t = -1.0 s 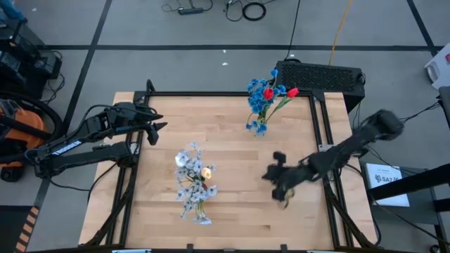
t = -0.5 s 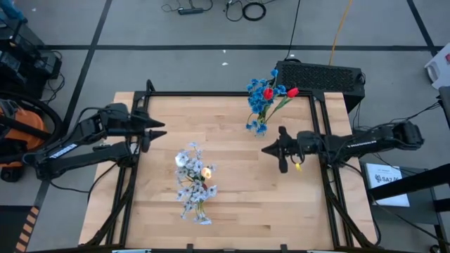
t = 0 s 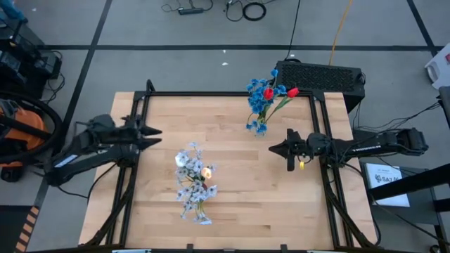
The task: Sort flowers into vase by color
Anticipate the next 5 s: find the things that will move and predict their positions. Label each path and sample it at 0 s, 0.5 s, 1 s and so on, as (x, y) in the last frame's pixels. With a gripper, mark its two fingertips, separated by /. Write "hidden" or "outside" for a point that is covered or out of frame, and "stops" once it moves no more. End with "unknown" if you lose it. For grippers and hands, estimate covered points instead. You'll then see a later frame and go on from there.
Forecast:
robot's left gripper: (161, 132)/(161, 139) (176, 143)/(175, 151) (176, 149)/(175, 157) stops
robot's right gripper: (268, 149)/(268, 149) (269, 147)/(269, 147) (269, 147)/(269, 147) (269, 145)/(269, 145) (270, 149)/(270, 149) (275, 152)/(275, 152) (278, 153)/(278, 153) stops

